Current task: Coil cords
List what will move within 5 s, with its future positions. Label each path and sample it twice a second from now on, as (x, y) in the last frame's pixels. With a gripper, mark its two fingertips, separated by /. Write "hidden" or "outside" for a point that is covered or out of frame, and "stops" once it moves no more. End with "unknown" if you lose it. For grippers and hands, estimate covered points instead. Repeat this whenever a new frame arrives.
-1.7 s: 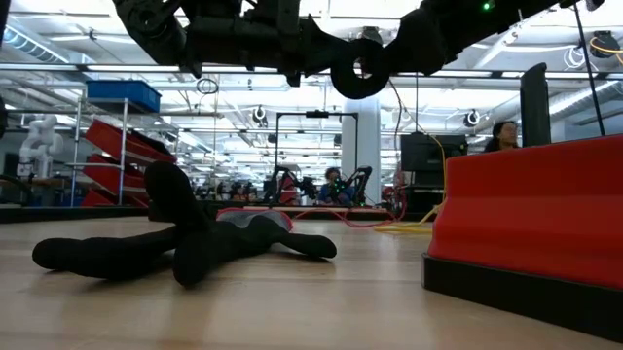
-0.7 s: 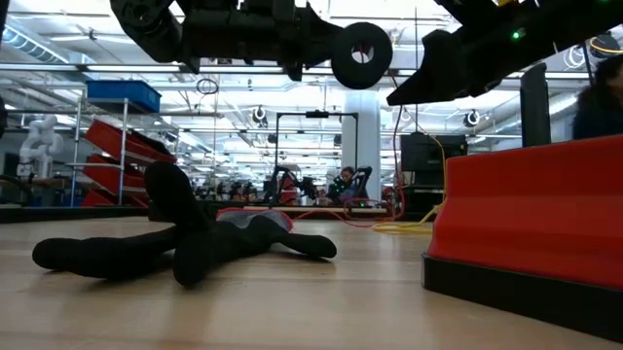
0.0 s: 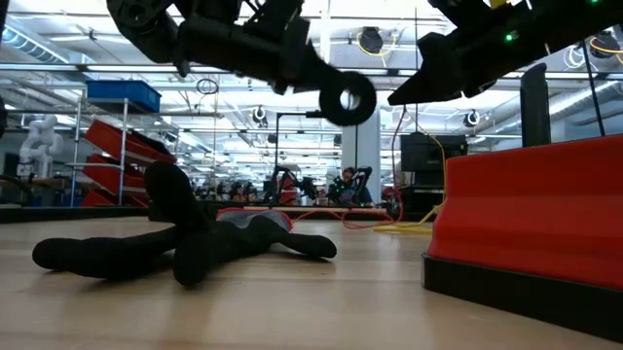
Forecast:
black spool: (348, 98) (343, 120) (347, 119) (346, 119) (336, 135) (334, 136) (332, 135) (335, 129) (337, 126) stops
red cord: (376, 194) (354, 184) (353, 191) (367, 197) (377, 190) (377, 192) (375, 198) (364, 208) stops
robot's left gripper: (349, 82)/(349, 82) (342, 109)/(342, 109) (345, 99)/(345, 99) (351, 101)/(351, 101) (336, 117)/(336, 117) (335, 117)/(335, 117) (337, 111)/(337, 111) (339, 106)/(339, 106) (341, 103)/(341, 103) stops
robot's right gripper: (393, 100)/(393, 100) (364, 80)/(364, 80) (339, 138)/(339, 138) (404, 148)/(404, 148) (385, 72)/(385, 72) (385, 98)/(385, 98) (398, 109)/(398, 114) (394, 110)/(402, 112) (383, 135)/(392, 132) (367, 134)/(375, 132) (370, 140)/(370, 140)

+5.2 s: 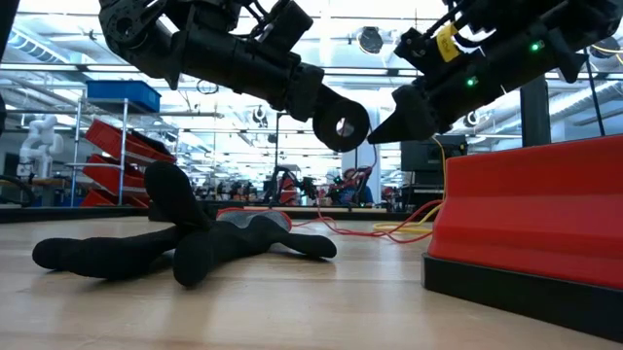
black spool: (342, 125) (340, 126) (340, 125) (341, 122) (340, 121) (337, 121) (338, 118) (341, 114) (345, 91) (346, 59) (346, 29)
red cord: (362, 207) (357, 202) (355, 211) (364, 210) (361, 205) (350, 196) (355, 199) (363, 205) (368, 200) (372, 191) (377, 183)
robot's left gripper: (345, 102)/(345, 102) (342, 106)/(342, 106) (343, 101)/(343, 101) (345, 96)/(345, 96) (338, 109)/(338, 109) (337, 104)/(337, 104) (342, 92)/(342, 92) (343, 90)/(344, 90) (347, 72)/(347, 72) (349, 27)/(349, 27) (345, 9)/(345, 9)
robot's right gripper: (371, 139)/(371, 139) (359, 103)/(359, 103) (338, 167)/(338, 167) (387, 177)/(387, 177) (401, 103)/(401, 103) (371, 105)/(371, 105) (371, 208)/(371, 208) (385, 205)/(389, 203) (374, 158)/(385, 156) (359, 102)/(365, 107) (352, 89)/(358, 92)

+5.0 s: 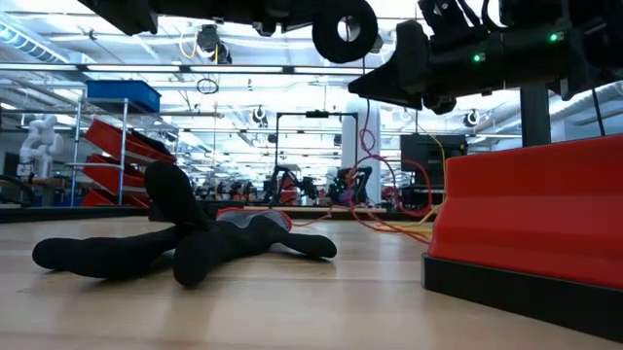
black spool: (346, 29) (335, 59) (334, 35) (315, 23) (302, 36) hidden hidden hidden (317, 0) stops
red cord: (377, 183) (372, 160) (332, 153) (374, 134) (385, 112) (382, 120) (383, 149) (384, 179) (371, 183) stops
robot's left gripper: (345, 9)/(345, 9) (338, 37)/(338, 37) (334, 15)/(334, 15) outside (305, 25)/(305, 25) (305, 18)/(305, 18) (305, 4)/(305, 4) outside outside outside outside
robot's right gripper: (352, 89)/(358, 92) (369, 42)/(370, 42) (321, 39)/(321, 39) (373, 62)/(373, 62) outside outside (356, 3)/(356, 3) (382, 91)/(382, 91) (405, 59)/(405, 63) (365, 6)/(370, 12) (326, 29)/(332, 35)

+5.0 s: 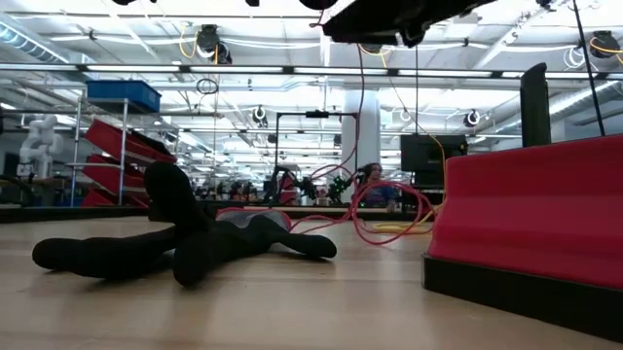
black spool: (317, 1) (317, 2) (317, 2) (310, 14) (305, 27) (309, 38) (294, 61) (306, 19) (315, 7) stops
red cord: (367, 185) (368, 185) (370, 187) (370, 183) (371, 181) (374, 184) (378, 180) (386, 178) (383, 184) (377, 186) (369, 185)
robot's left gripper: outside outside outside (307, 28)/(307, 28) (305, 2)/(305, 2) outside (297, 52)/(297, 52) (305, 1)/(305, 1) outside outside outside
robot's right gripper: (326, 29)/(332, 35) (322, 42)/(325, 45) (328, 57)/(328, 57) (342, 40)/(342, 40) (321, 31)/(321, 31) (358, 89)/(358, 89) outside (341, 70)/(341, 70) (368, 115)/(369, 114) (377, 83)/(383, 82) (332, 35)/(340, 38)

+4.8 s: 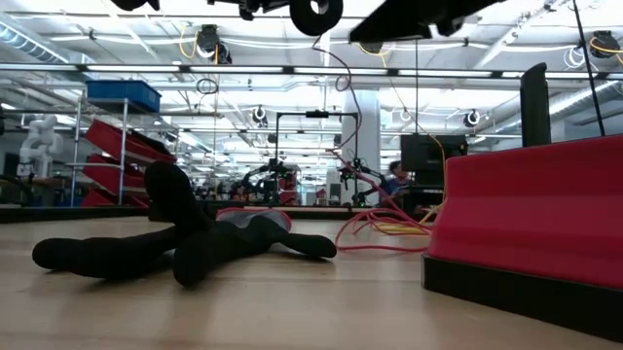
black spool: (316, 10) (318, 6) (319, 3) (320, 1) (316, 17) (307, 56) (318, 46) (321, 47) (308, 73) (317, 64) (322, 49)
robot's left gripper: outside outside outside outside outside (308, 42)/(308, 42) (321, 43)/(321, 43) (328, 16)/(328, 16) (303, 70)/(303, 70) (318, 53)/(318, 53) (325, 31)/(325, 31)
robot's right gripper: (353, 38)/(361, 39) (322, 32)/(330, 37) (317, 26)/(324, 33) (317, 23)/(322, 28) (332, 56)/(333, 56) (335, 37)/(335, 37) (318, 46)/(318, 46) (344, 105)/(344, 105) (336, 60)/(336, 60) (324, 58)/(324, 58) (365, 132)/(365, 132)

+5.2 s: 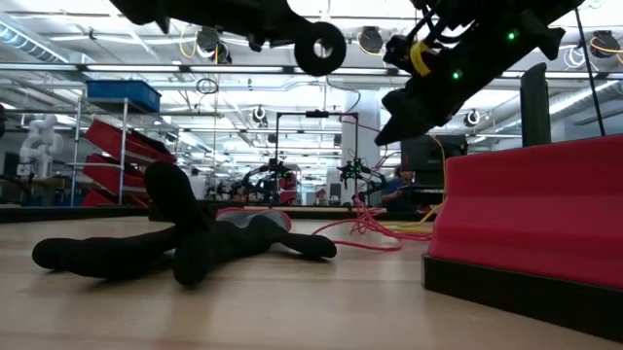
black spool: (320, 49) (311, 38) (311, 31) (312, 23) (312, 14) (304, 45) (294, 99) (298, 118) (295, 115) (291, 111) (289, 109)
red cord: (368, 197) (357, 198) (354, 195) (355, 194) (354, 195) (353, 195) (352, 189) (351, 187) (354, 193) (356, 200) (357, 203)
robot's left gripper: (322, 35)/(322, 35) (312, 25)/(312, 25) (315, 18)/(315, 18) (316, 10)/(316, 10) (317, 5)/(317, 5) (314, 18)/(314, 18) (293, 92)/(293, 92) (319, 76)/(319, 76) (331, 43)/(331, 43) (318, 47)/(318, 47) (295, 95)/(295, 95)
robot's right gripper: (379, 141)/(379, 141) (347, 92)/(354, 92) (332, 59)/(340, 61) (326, 67)/(333, 69) (327, 72)/(331, 73) (326, 87)/(326, 87) (335, 80)/(335, 80) (321, 69)/(321, 69) (337, 111)/(337, 111) (361, 140)/(361, 140) (384, 161)/(384, 161)

